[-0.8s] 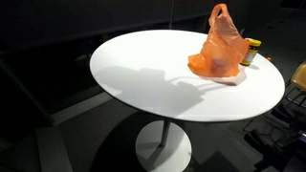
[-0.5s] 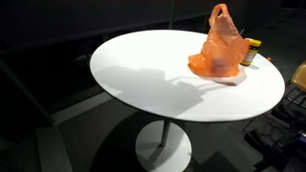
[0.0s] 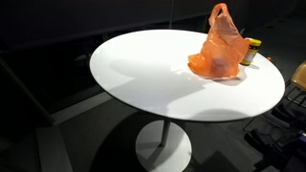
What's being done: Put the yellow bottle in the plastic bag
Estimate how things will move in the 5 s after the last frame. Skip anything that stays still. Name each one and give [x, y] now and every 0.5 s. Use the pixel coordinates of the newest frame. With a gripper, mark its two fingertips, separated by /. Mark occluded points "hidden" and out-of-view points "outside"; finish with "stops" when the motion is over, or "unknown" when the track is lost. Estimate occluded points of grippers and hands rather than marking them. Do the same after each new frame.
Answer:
yellow bottle: [250, 52] [250, 52] [250, 52] [250, 52] [250, 52] [250, 52] [252, 52] [254, 52] [261, 33] [253, 15] [238, 11]
black robot gripper: outside outside outside [260, 15]/[289, 17] [252, 32]/[280, 34] [250, 42]/[276, 44] [251, 45]/[272, 46] [253, 44]/[265, 46] [261, 22]/[275, 25] [254, 3]/[268, 4] [239, 0]/[253, 0]

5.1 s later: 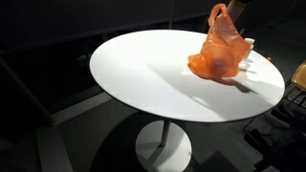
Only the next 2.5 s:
black robot gripper: [235, 0]/[249, 0] [230, 9]/[243, 9] [225, 17]/[237, 19] [220, 25]/[232, 27] [228, 23]/[246, 23] [236, 20]/[260, 19]

